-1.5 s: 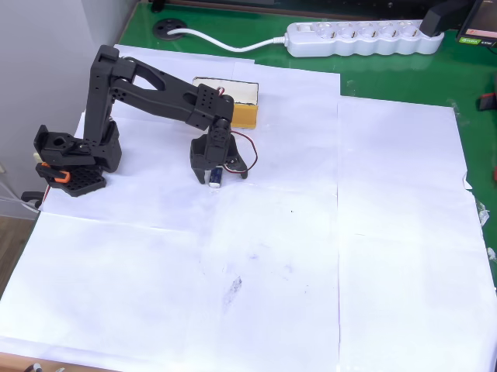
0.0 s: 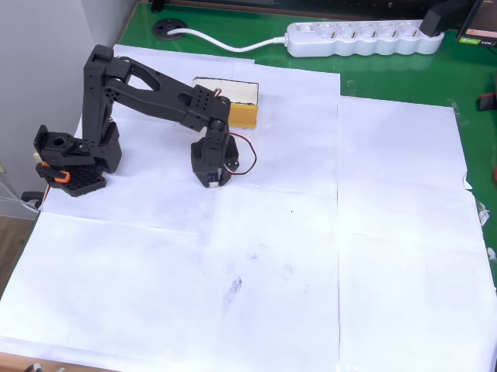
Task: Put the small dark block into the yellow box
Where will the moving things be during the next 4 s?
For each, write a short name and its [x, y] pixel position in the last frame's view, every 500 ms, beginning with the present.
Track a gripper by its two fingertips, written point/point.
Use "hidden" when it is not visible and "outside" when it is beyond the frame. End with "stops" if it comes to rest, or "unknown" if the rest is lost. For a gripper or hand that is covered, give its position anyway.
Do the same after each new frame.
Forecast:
small dark blue and white block: [214, 177] [218, 131] [222, 85] [227, 50] [233, 59] [238, 67] hidden hidden hidden
black robot gripper: [207, 187]/[221, 185] [213, 142]/[227, 136] [220, 97]/[232, 86] [227, 62]/[237, 49] [234, 72]/[243, 59] [236, 82]/[244, 68] [225, 86]/[235, 65] [217, 86]/[228, 51] [183, 143]/[189, 110]

